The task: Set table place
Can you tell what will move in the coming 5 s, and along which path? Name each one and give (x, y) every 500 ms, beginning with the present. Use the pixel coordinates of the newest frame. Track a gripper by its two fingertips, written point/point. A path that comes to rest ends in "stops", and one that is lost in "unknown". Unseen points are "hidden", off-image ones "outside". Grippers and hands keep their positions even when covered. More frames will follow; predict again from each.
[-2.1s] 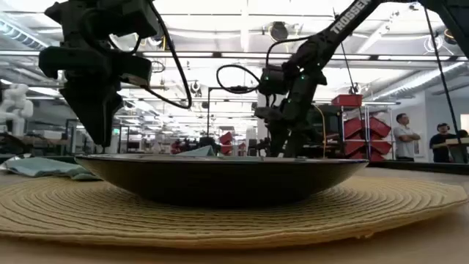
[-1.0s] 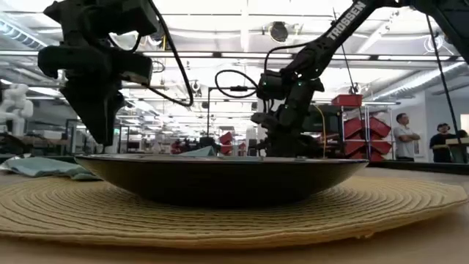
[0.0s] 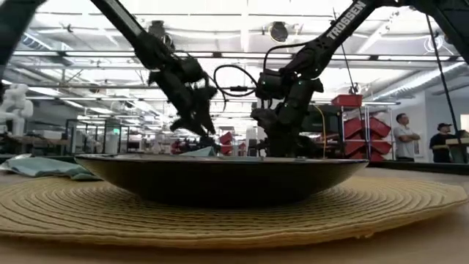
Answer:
light teal cloth napkin: (150, 161) (150, 161) (150, 161) (150, 161) (158, 151) (165, 140) (187, 115) (228, 99) (262, 102) (275, 101) (277, 102)
left gripper: (204, 137)/(215, 133) (202, 155)/(218, 152) (198, 158)/(215, 156) (204, 158)/(209, 158) (198, 132)/(203, 131) (193, 105)/(197, 104) (186, 63)/(189, 61) (190, 36)/(193, 32) (198, 41)/(206, 37) (203, 73)/(223, 67) (250, 68)/(255, 55)
right gripper: (271, 161)/(275, 162) (271, 161)/(275, 162) (271, 161)/(275, 162) (271, 161)/(275, 162) (268, 133)/(272, 134) (266, 105)/(269, 106) (267, 58)/(271, 59) (274, 18)/(277, 20) (279, 6)/(282, 8) (286, 10)/(289, 12) (290, 14)/(293, 15)

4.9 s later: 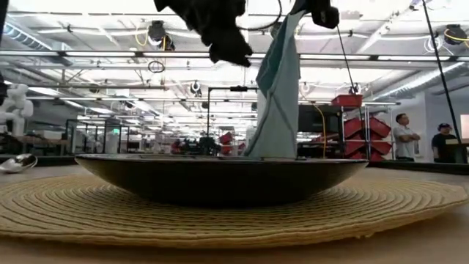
light teal cloth napkin: (276, 102) (278, 103) (279, 103) (280, 104) (281, 105) (282, 106) (280, 104) (266, 95) (251, 85) (237, 80) (225, 91)
left gripper: (249, 67)/(253, 53) (254, 75)/(262, 63) (259, 83)/(271, 72) (260, 90)/(273, 81) (261, 96)/(270, 88) (262, 99)/(268, 95) (259, 96)/(262, 93) (241, 64)/(244, 61) (223, 31)/(226, 29) (207, 6)/(210, 3) (201, 9)/(204, 6)
right gripper: (289, 13)/(292, 15) (291, 16)/(294, 17) (292, 19)/(295, 20) (293, 21)/(296, 22) (293, 21)/(296, 23) (294, 22)/(297, 23) (294, 22)/(297, 24) (290, 25)/(293, 26) (287, 27)/(290, 28) (280, 27)/(283, 29) (259, 20)/(262, 21)

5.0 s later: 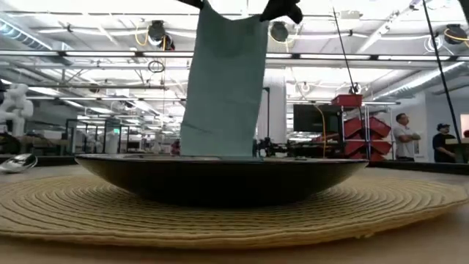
light teal cloth napkin: (225, 91) (232, 87) (234, 85) (232, 110) (231, 129) (231, 141) (231, 147) hidden hidden hidden hidden
left gripper: (201, 9)/(204, 6) outside outside outside (182, 82)/(186, 79) (182, 104)/(187, 101) (183, 115)/(187, 113) (180, 128)/(184, 126) (176, 146)/(180, 144) (178, 159)/(184, 158) (180, 162)/(189, 157)
right gripper: (259, 20)/(262, 21) (273, 0)/(277, 0) (276, 5)/(279, 7) (275, 54)/(279, 55) (272, 88)/(277, 89) (268, 100)/(273, 101) (267, 106)/(271, 107) (272, 108)/(277, 110) (282, 112)/(287, 114) (287, 114)/(292, 116) (287, 114)/(292, 115)

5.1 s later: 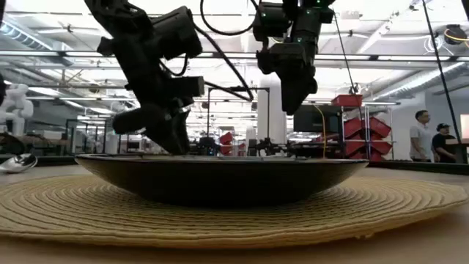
left gripper: (180, 162)/(190, 156) (180, 164)/(191, 158) (190, 152)/(195, 149) (192, 147)/(196, 145) (188, 151)/(193, 149) (184, 154)/(189, 153) (183, 153)/(188, 152) (175, 152)/(182, 148) (160, 151)/(170, 144) (153, 167)/(168, 161) (152, 172)/(169, 165)
right gripper: (287, 114)/(292, 115) (287, 114)/(292, 115) (287, 114)/(292, 115) (287, 113)/(292, 115) (289, 113)/(294, 114) (290, 112)/(295, 114) (296, 110)/(301, 111) (299, 125)/(304, 126) (297, 152)/(302, 153) (293, 157)/(299, 161) (296, 167)/(305, 171)

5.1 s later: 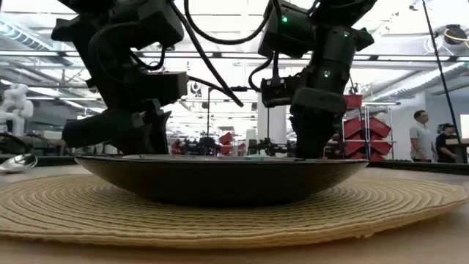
light teal cloth napkin: (230, 166) (230, 166) (232, 164) (227, 121) (226, 75) (215, 132) (224, 145) (228, 152) (234, 158) stops
left gripper: (152, 172)/(169, 165) (160, 170)/(166, 168) (174, 160)/(179, 158) (182, 73)/(186, 71) (177, 4)/(181, 3) (174, 89)/(179, 87) (182, 120)/(186, 117) (175, 134)/(179, 132) (168, 161)/(173, 159) (169, 161)/(176, 159) (170, 161)/(178, 157)
right gripper: (298, 169)/(306, 174) (299, 171)/(304, 173) (287, 161)/(292, 162) (274, 75)/(278, 76) (279, 17)/(284, 18) (264, 101)/(267, 103) (265, 115)/(270, 117) (276, 136)/(280, 137) (278, 139)/(283, 140) stops

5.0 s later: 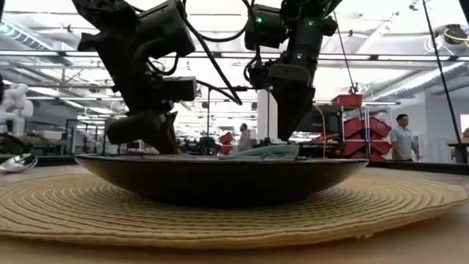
left gripper: (170, 161)/(178, 157) (172, 134)/(180, 130) (175, 108)/(182, 103) (177, 82)/(184, 76) (177, 107)/(183, 101) (173, 132)/(178, 127) (174, 153)/(180, 149) (176, 159)/(182, 155) (177, 161)/(184, 157) stops
right gripper: (278, 138)/(286, 142) (288, 119)/(295, 125) (298, 101)/(305, 109) (308, 82)/(314, 93) (310, 75)/(313, 89) (308, 68)/(311, 84) (305, 61)/(308, 79) (305, 61)/(308, 78) (305, 61)/(308, 78) (306, 61)/(309, 78) (308, 58)/(310, 76)

